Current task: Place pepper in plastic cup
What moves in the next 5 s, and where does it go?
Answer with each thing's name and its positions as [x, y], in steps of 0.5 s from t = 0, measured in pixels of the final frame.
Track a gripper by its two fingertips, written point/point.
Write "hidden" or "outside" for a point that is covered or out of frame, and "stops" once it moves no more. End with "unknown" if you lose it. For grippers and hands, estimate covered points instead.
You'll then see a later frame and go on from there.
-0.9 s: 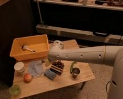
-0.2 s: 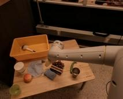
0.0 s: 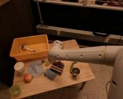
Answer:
green pepper: [72, 68] [72, 68] [72, 68] [72, 68] [72, 68] [72, 68] [72, 68] [72, 67] [71, 66] [69, 62] [58, 60]
robot's right gripper: [46, 65]/[56, 55] [46, 65]/[56, 55] [46, 65]/[56, 55] [51, 62]/[62, 55] [58, 63]/[68, 59] [62, 65]/[74, 63] [65, 64]/[77, 65] [67, 62]/[75, 63] [69, 63]/[71, 63] [68, 58]/[69, 58] [57, 53]/[57, 53]

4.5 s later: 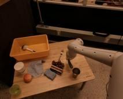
green pepper: [69, 62] [58, 60] [48, 58] [38, 58] [29, 63] [21, 67] [16, 70] [11, 73] [4, 81] [3, 87] [6, 87]
robot's right gripper: [68, 58]/[69, 58] [57, 53]/[57, 53] [40, 53]/[41, 52] [38, 53]/[38, 52] [32, 54]/[33, 54] [17, 64]/[18, 63] [11, 69]/[11, 68] [9, 70]/[9, 69] outside outside outside/[1, 84]

